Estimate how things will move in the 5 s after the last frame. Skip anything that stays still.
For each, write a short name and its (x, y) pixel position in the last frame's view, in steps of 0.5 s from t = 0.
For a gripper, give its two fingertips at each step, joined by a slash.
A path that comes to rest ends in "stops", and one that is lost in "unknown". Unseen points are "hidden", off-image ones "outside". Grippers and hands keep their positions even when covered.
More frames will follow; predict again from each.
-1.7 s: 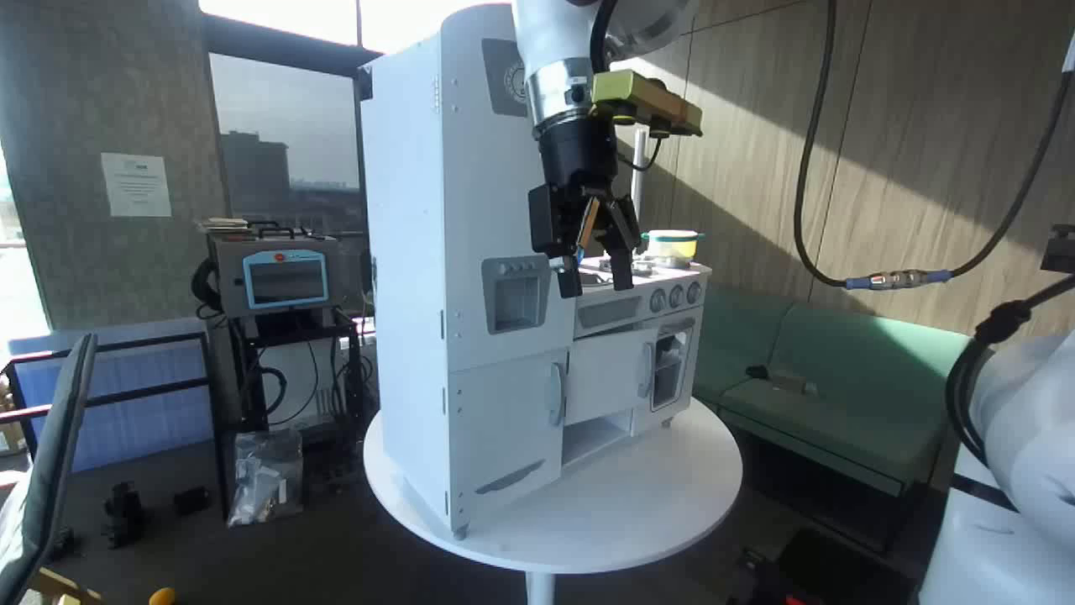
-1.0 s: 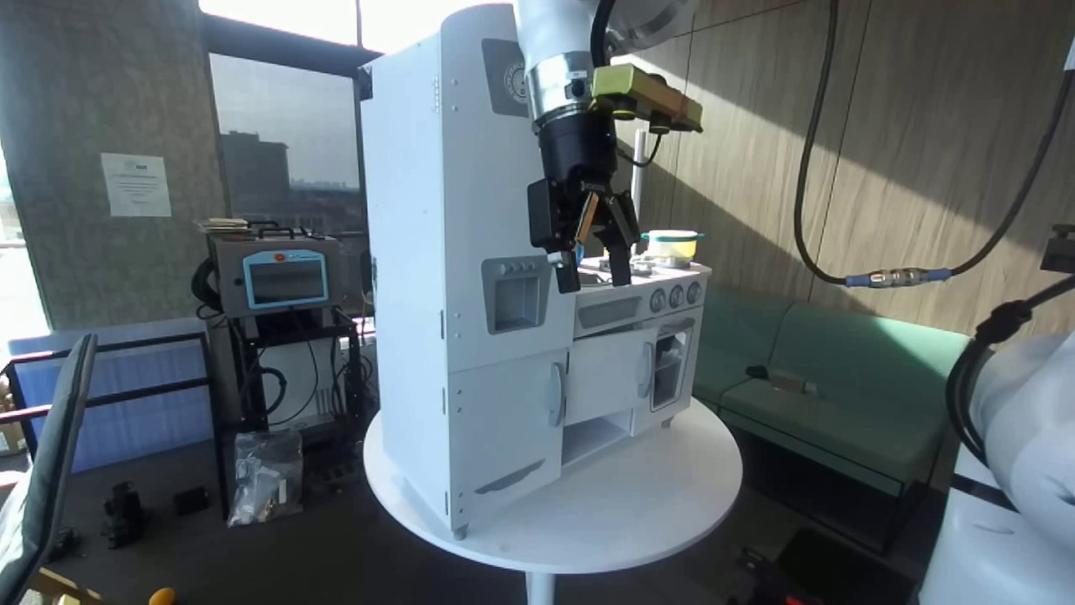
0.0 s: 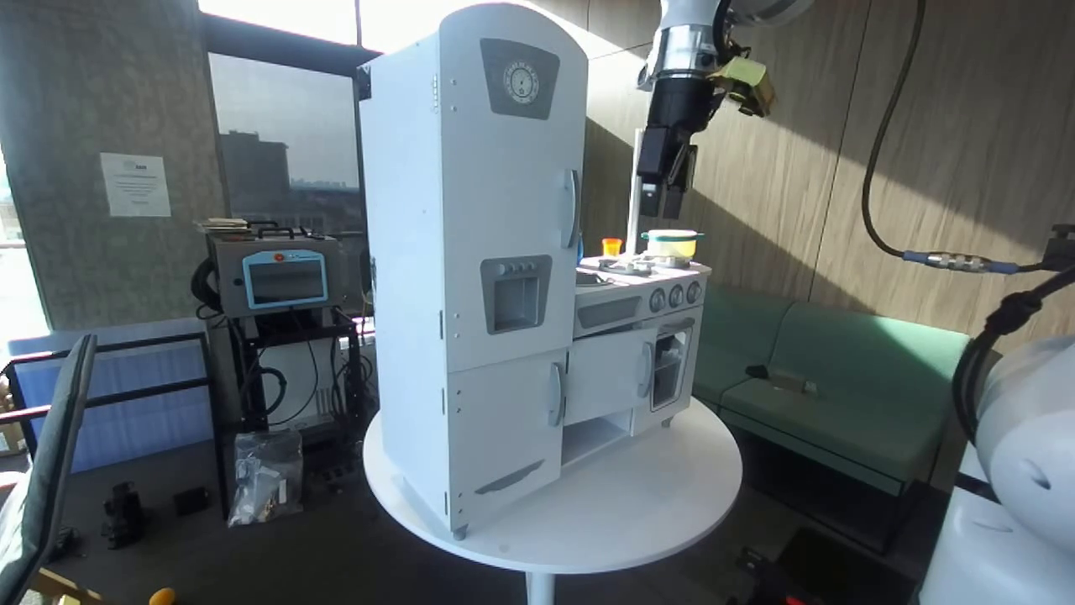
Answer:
tall white toy fridge door: (512, 188) (512, 188) (514, 188) (519, 187) (524, 187) (526, 187) (529, 187) (530, 187) (531, 188) (506, 200) (425, 208)
gripper: (670, 219)/(650, 218) (634, 203)/(626, 205) (575, 187)/(561, 191) (571, 191)/(560, 196) (596, 203)/(603, 195) (646, 195)/(639, 192) (659, 175)/(633, 169) (624, 196)/(587, 186) (631, 196)/(596, 186) (611, 211)/(579, 202) (604, 222)/(572, 217)

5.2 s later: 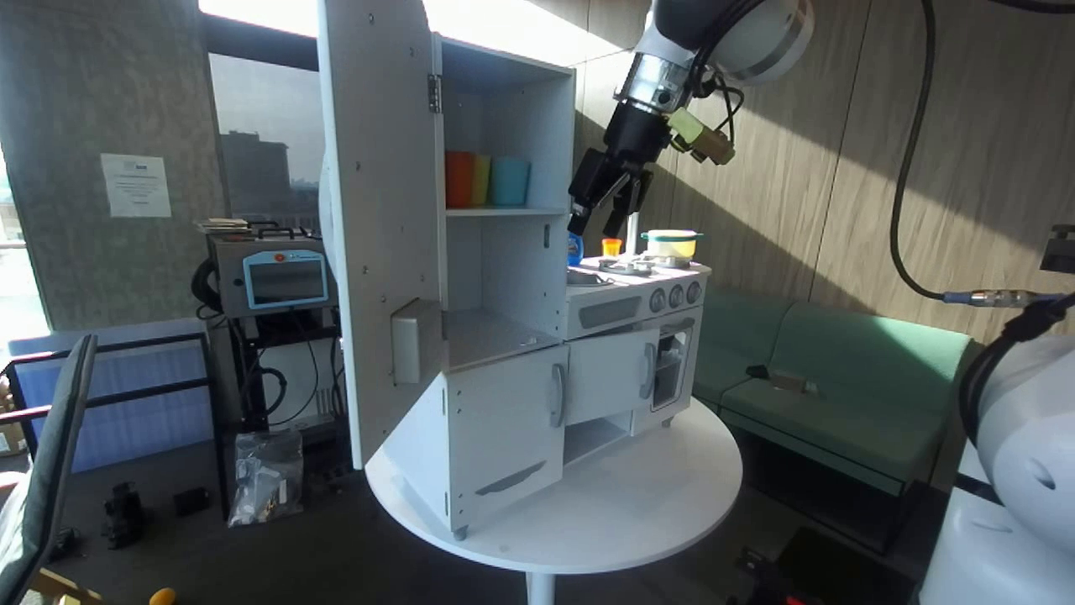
tall white toy fridge door: (383, 210) (340, 205) (375, 209) (403, 212) (407, 212) (403, 212) (402, 212) (401, 212) stops
gripper: (609, 236)/(577, 235) (611, 241)/(580, 242) (648, 310)/(632, 316) (647, 372)/(643, 386) (611, 386)/(605, 402) (586, 385)/(580, 404) (567, 381)/(558, 401) (570, 401)/(561, 424) (563, 406)/(556, 430) (556, 398)/(550, 423) (573, 401)/(572, 426)

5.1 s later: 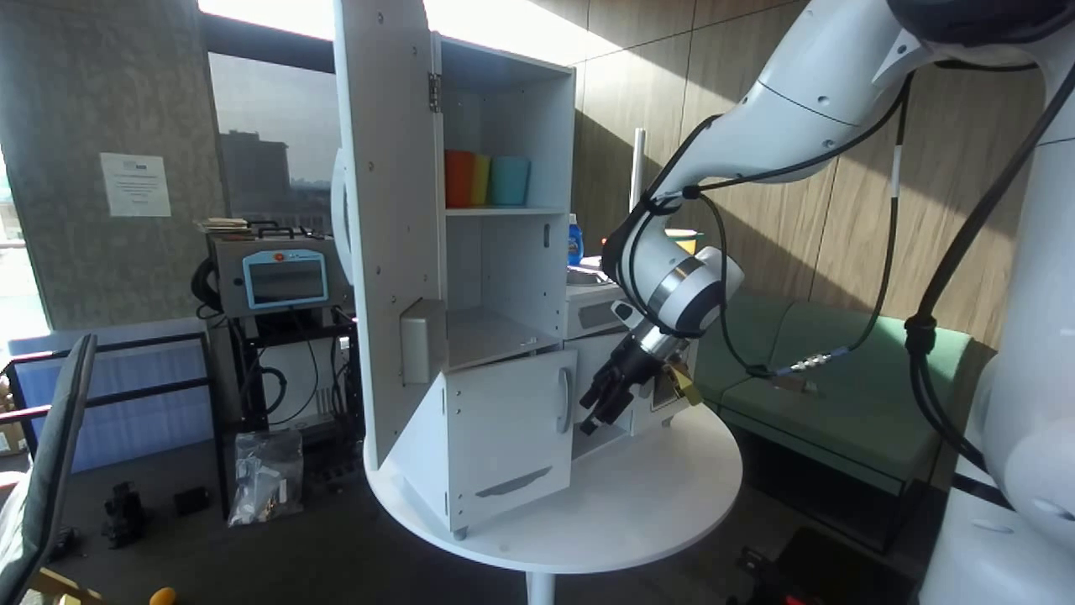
gripper: (583, 407)/(585, 432) (603, 387)/(598, 406) (597, 340)/(575, 345) (621, 354)/(588, 359) (684, 394)/(646, 400) (713, 391)/(670, 399) (715, 406)/(670, 414) (676, 425)/(624, 426) (637, 399)/(581, 387) (614, 371)/(565, 346) (613, 374)/(569, 346)

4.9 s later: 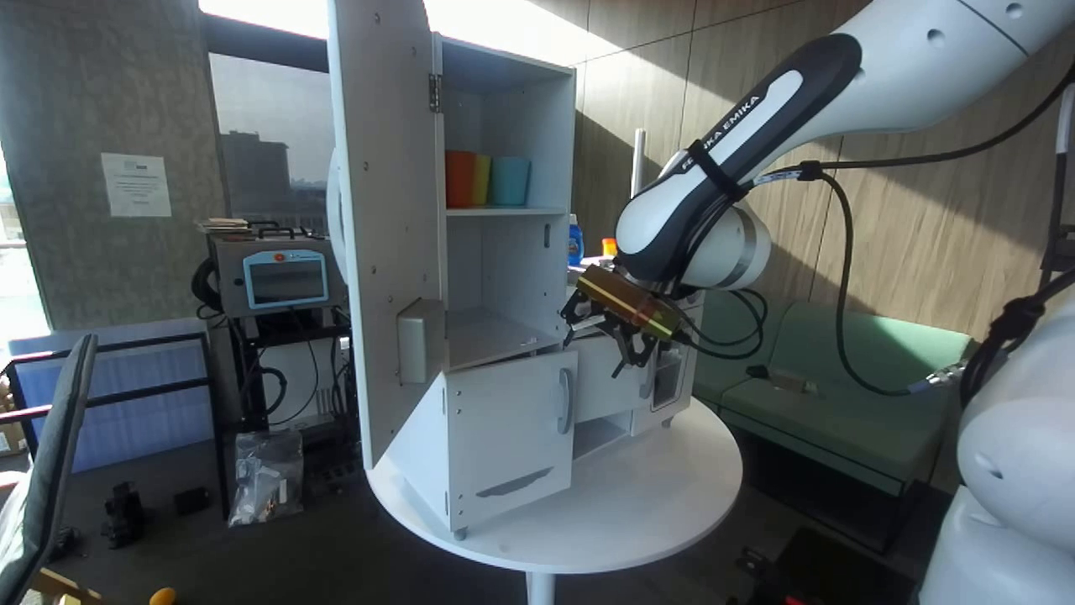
tall white toy fridge door: (388, 212) (388, 212) (388, 212) (387, 212) (387, 212) (388, 212) (388, 212) (383, 211) (359, 209) (340, 205) (338, 205)
square white toy freezer door: (512, 439) (512, 439) (512, 439) (514, 440) (518, 448) (522, 467) (493, 487) (429, 500) (399, 501) stops
gripper: (614, 373)/(569, 345) (608, 378)/(565, 349) (594, 374)/(554, 346) (595, 388)/(555, 362) (610, 403)/(564, 384) (639, 413)/(586, 410) (608, 432)/(556, 444) (602, 434)/(558, 457) (635, 394)/(606, 414) (657, 368)/(637, 390) (668, 356)/(645, 378)

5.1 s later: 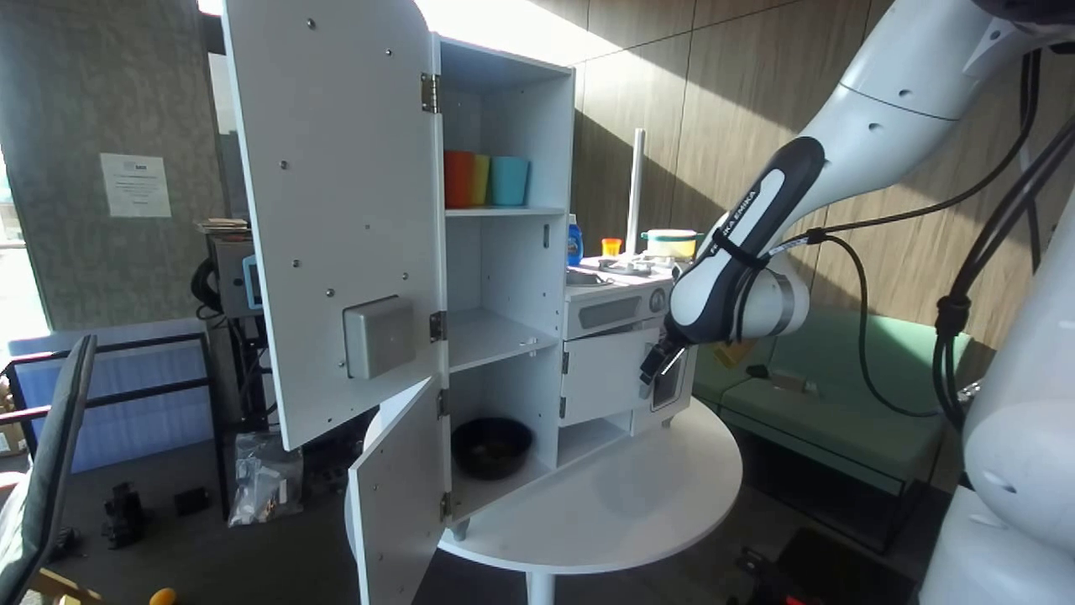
gripper: (668, 358)/(646, 380) (668, 363)/(645, 385) (661, 362)/(639, 383) (662, 342)/(637, 358) (667, 333)/(646, 350) (681, 335)/(660, 347) (689, 337)/(656, 339) (681, 330)/(642, 325) (665, 320)/(625, 308) (676, 322)/(636, 310) (685, 335)/(644, 325)

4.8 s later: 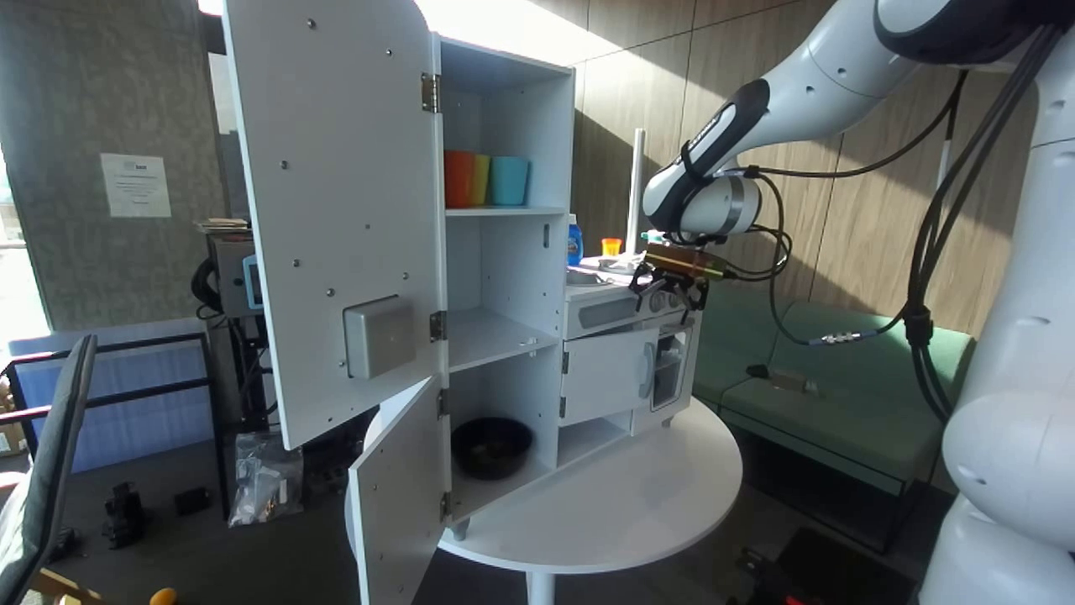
gripper: (682, 322)/(642, 311) (684, 347)/(643, 336) (674, 347)/(637, 329) (672, 347)/(636, 327) (672, 350)/(635, 331) (686, 358)/(646, 345) (726, 353)/(685, 356) (731, 332)/(695, 340) (706, 310)/(670, 315) (676, 322)/(642, 330) (699, 345)/(669, 360)

